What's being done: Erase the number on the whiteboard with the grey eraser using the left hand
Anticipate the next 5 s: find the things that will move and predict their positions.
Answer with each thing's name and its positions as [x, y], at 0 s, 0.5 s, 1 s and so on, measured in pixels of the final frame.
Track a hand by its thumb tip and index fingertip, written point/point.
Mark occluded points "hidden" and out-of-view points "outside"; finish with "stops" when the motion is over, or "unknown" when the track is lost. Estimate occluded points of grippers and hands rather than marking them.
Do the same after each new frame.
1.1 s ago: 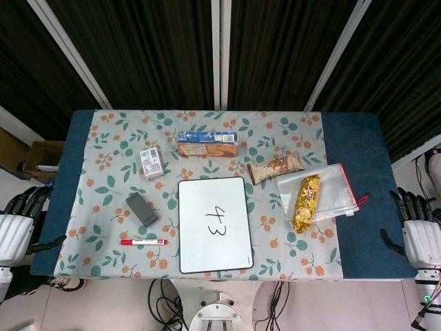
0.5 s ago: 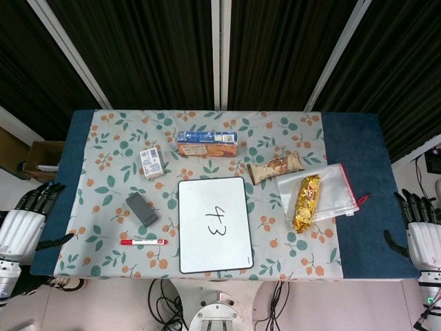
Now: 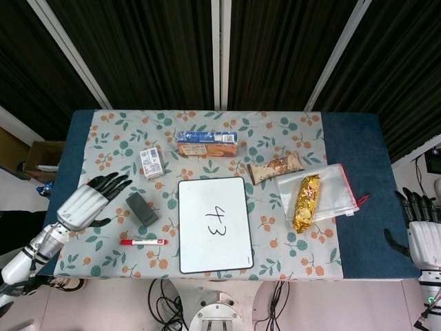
grey eraser: [142, 209] [142, 209] [142, 209] [142, 209] [142, 210] [144, 208] [160, 217] [186, 231] [208, 237] [212, 233] [217, 225]
left robot hand: [110, 220]/[132, 181] [128, 223]/[158, 195] [133, 222]/[159, 201] [135, 220]/[157, 203] [137, 219]/[154, 205] [139, 218]/[153, 204] [156, 225]/[170, 211] [181, 238]/[197, 224] [202, 244]/[220, 230] [207, 240]/[224, 226] [213, 232]/[229, 217]
right robot hand: [386, 230]/[396, 191] [391, 229]/[401, 190] [390, 228]/[401, 190] [390, 228]/[400, 190] [390, 228]/[400, 190] [390, 228]/[400, 190] [395, 226]/[408, 188] [405, 225]/[420, 187] [411, 225]/[429, 186] [413, 226]/[431, 188] [416, 228]/[435, 189]

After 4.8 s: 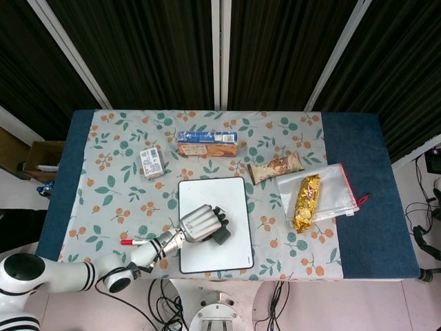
grey eraser: [216, 230] [219, 218] [214, 197] [221, 208] [225, 237] [215, 216] [206, 198] [160, 204] [143, 210] [138, 213] [138, 213]
left robot hand: [211, 237]/[228, 222] [215, 225]/[232, 210] [209, 205]/[224, 189] [216, 216]/[233, 201] [219, 243]/[238, 230] [210, 223]/[227, 208] [203, 207]/[216, 190] [158, 214]/[169, 196] [140, 220]/[150, 202] [131, 223]/[144, 196] [125, 223]/[141, 183]
right robot hand: [416, 227]/[434, 189] [417, 229]/[438, 190] [418, 229]/[438, 190] [417, 229]/[438, 190] [414, 230]/[434, 190] [411, 230]/[430, 190] [407, 230]/[425, 189] [403, 228]/[419, 188] [401, 228]/[416, 188] stops

